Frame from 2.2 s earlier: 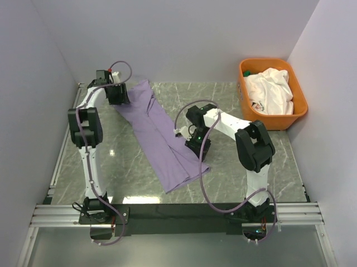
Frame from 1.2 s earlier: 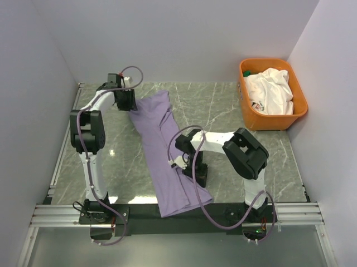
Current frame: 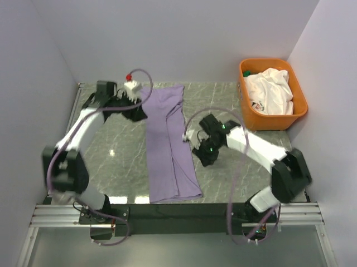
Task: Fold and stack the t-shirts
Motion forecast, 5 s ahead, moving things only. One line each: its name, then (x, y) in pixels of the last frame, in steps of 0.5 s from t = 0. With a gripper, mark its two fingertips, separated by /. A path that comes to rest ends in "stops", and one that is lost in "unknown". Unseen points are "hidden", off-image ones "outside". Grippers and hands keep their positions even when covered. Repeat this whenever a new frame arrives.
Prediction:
purple t-shirt: (168, 144) (168, 144) (168, 144) (168, 144) (168, 144) (168, 142) (166, 131) (165, 125) (165, 121) stops
robot's left gripper: (142, 111)/(148, 117) (152, 174)/(149, 188) (158, 189)/(153, 202) (160, 196)/(155, 207) (157, 199)/(155, 203) (156, 193)/(156, 193) (153, 171)/(153, 171) (149, 136)/(149, 136) (148, 118)/(149, 123) (143, 125)/(145, 135) (151, 149)/(151, 159)
robot's right gripper: (203, 166)/(204, 163) (204, 192)/(201, 185) (200, 197)/(196, 191) (196, 198)/(193, 193) (190, 189)/(190, 189) (195, 190)/(195, 190) (193, 166)/(193, 166) (187, 134)/(187, 134) (185, 122)/(184, 115) (193, 133)/(192, 124) (189, 154)/(187, 147)

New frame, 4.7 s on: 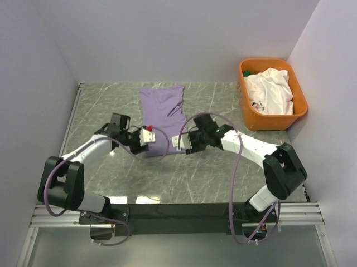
purple t-shirt: (165, 121) (165, 121) (165, 122) (165, 132) (165, 144) (165, 141) (165, 138) (168, 139) (171, 138) stops
robot's left gripper: (148, 140)/(149, 150) (151, 151)/(151, 159) (153, 155)/(153, 155) (151, 160)/(151, 160) (146, 174)/(146, 174) (143, 123)/(143, 123) (151, 121)/(151, 121) (151, 124)/(151, 124) (155, 119)/(155, 120) (136, 109)/(140, 111) (158, 118)/(160, 117)
robot's right gripper: (192, 147)/(190, 139) (189, 155)/(187, 149) (188, 151)/(188, 151) (192, 155)/(192, 155) (193, 165)/(193, 165) (185, 127)/(185, 127) (187, 127)/(187, 127) (189, 124)/(189, 124) (192, 119)/(192, 119) (193, 107)/(196, 102) (180, 116)/(182, 116)

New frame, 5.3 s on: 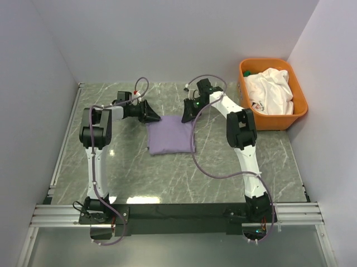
purple t-shirt: (171, 135) (170, 132) (170, 132) (170, 132) (170, 132) (170, 132) (170, 132) (170, 132) (164, 129) (126, 113) (112, 102)
robot's left gripper: (158, 120)/(160, 118) (151, 116)/(152, 114) (161, 123)/(162, 122) (156, 128)/(157, 126) (159, 140)/(160, 138) (165, 146)/(166, 144) (151, 143)/(152, 141) (169, 124)/(180, 126) (169, 134)/(181, 135) (124, 116)/(135, 115) (110, 103)/(121, 105)
robot's right gripper: (182, 122)/(183, 122) (184, 108)/(189, 109) (172, 123)/(174, 124) (180, 129)/(181, 130) (180, 142)/(181, 143) (174, 150)/(175, 150) (186, 152)/(187, 153) (212, 132)/(222, 133) (216, 136)/(228, 136) stops

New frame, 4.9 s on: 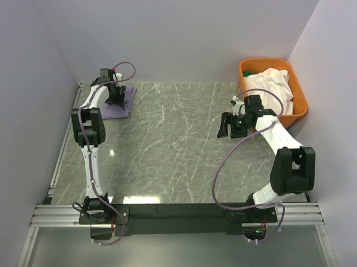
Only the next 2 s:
purple t-shirt: (113, 102) (107, 98) (102, 96) stops
robot's left gripper: (111, 104)/(122, 106) (106, 98)/(118, 101) (100, 93)/(113, 98) (90, 65)/(109, 70) (121, 123)/(138, 127)
robot's right gripper: (218, 136)/(230, 137) (219, 135)/(231, 135) (219, 134)/(231, 135) (221, 125)/(234, 124) (227, 140)/(242, 135)

